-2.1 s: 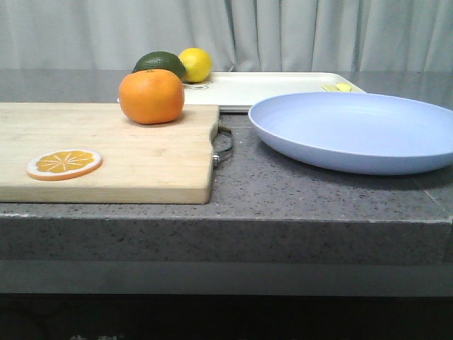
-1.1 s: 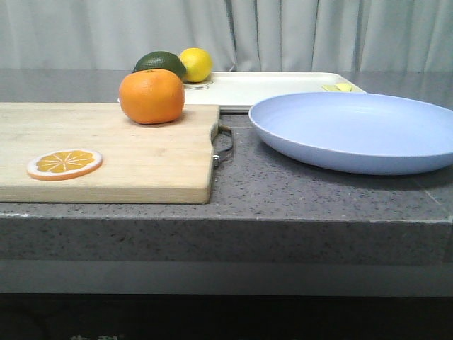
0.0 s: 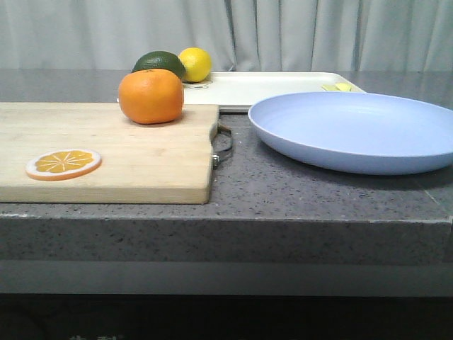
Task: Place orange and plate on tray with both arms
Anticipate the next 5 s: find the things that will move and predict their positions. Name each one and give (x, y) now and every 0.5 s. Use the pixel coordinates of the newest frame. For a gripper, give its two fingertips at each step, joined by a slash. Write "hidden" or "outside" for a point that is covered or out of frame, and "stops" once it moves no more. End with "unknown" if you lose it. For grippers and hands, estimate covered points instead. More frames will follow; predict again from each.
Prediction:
whole orange: (151, 96) (151, 96) (151, 96) (151, 96) (154, 93) (184, 82) (294, 91) (346, 105) (347, 111) stops
left gripper: outside (54, 28)/(130, 37) (72, 45)/(144, 57) (102, 74)/(169, 91) (128, 95)/(191, 115) (158, 85)/(223, 104) (267, 94)/(337, 113) (317, 98)/(393, 116) (319, 90)/(401, 104) outside outside

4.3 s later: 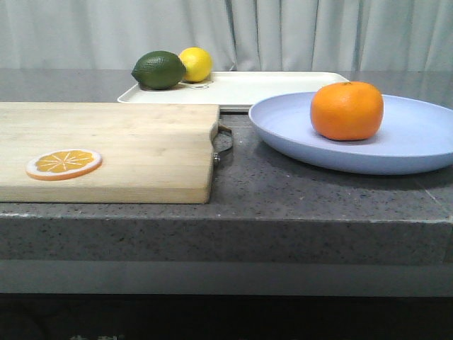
whole orange: (347, 111) (347, 111) (345, 111) (339, 113) (332, 114) (308, 97) (272, 67) (251, 64) (251, 72) stops
light blue plate: (360, 132) (360, 132) (359, 132) (354, 133) (350, 135) (324, 116) (284, 83) (261, 76) (260, 83) stops
right gripper: outside outside outside outside (437, 140)/(450, 159) (407, 119)/(418, 136) (357, 85)/(366, 96) (322, 77)/(328, 86) (315, 81)/(329, 91) (315, 57)/(334, 67) (322, 0)/(338, 7)

